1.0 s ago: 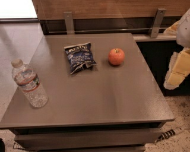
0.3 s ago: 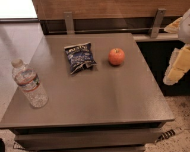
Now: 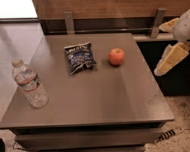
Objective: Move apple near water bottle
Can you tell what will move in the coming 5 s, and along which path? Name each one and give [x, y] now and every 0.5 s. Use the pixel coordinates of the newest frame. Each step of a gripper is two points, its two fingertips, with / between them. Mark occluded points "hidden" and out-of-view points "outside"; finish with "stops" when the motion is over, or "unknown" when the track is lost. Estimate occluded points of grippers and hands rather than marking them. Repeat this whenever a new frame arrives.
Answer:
robot gripper: [156, 73]/[160, 27] [142, 67]/[150, 29] [134, 64]/[144, 31] [131, 66]/[142, 36] [129, 68]/[139, 41] [124, 70]/[135, 46] [119, 69]/[128, 45] [116, 67]/[124, 46] [112, 61]/[119, 49] [111, 61]/[118, 49] [110, 61]/[117, 49]

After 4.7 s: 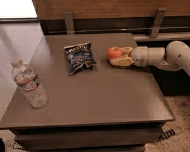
red apple: [115, 55] [114, 54] [116, 52] [112, 52] [106, 60] [98, 72] [87, 85] [75, 94] [65, 94] stops
robot gripper: [111, 61]/[117, 49] [110, 61]/[117, 49] [112, 59]/[119, 46] [108, 61]/[116, 45] [102, 71]/[109, 52] [94, 85]/[101, 62] [83, 98]/[89, 75] [70, 107]/[77, 84] [61, 107]/[67, 84] stops

